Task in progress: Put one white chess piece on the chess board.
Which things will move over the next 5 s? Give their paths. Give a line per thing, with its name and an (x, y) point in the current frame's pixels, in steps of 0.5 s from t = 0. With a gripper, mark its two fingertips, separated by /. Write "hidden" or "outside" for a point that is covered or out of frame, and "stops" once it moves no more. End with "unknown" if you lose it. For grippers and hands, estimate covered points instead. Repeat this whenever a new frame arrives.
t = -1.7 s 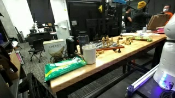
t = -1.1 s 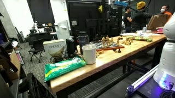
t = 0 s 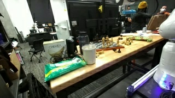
gripper: (124, 27)/(118, 28) (125, 28)/(119, 29) (125, 28)/(119, 29) (125, 28)/(119, 29) (126, 29)/(120, 30) (127, 32)/(121, 33) (127, 34)/(121, 35) (129, 36)/(123, 36) (130, 37)/(123, 38) (129, 38)/(124, 39) (127, 39)/(126, 39)

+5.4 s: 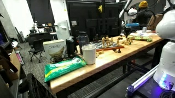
white chess pawn: (127, 40) (127, 40) (127, 40) (127, 40) (127, 40) (127, 40) (126, 39) (125, 38) (124, 36) (123, 35) (122, 34)
gripper: (127, 38)/(127, 38) (128, 38)/(125, 38) (130, 37)/(124, 38) (129, 38)/(125, 38) (130, 39)/(125, 39) (128, 39)/(126, 39) (127, 39)/(126, 39) (126, 37)/(125, 37) (124, 34)/(123, 34) (125, 34)/(123, 34) (124, 36)/(123, 36)

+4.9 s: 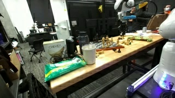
white chess pawn: (122, 34) (120, 35) (119, 37) (118, 38) (117, 38) stops
gripper: (125, 35)/(123, 35) (122, 37)/(121, 37) (120, 37)/(119, 37) (119, 38)/(118, 38) (118, 39)/(117, 39) stops

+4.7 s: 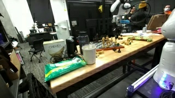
tall white chess piece: (116, 44) (116, 44) (116, 44) (115, 44) (115, 44) (116, 44) (117, 44) (120, 43) (123, 43) stops

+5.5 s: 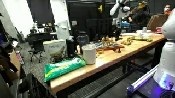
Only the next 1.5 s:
gripper: (118, 41)/(117, 41) (118, 40)/(115, 41) (118, 36)/(114, 37) (121, 31)/(117, 32)

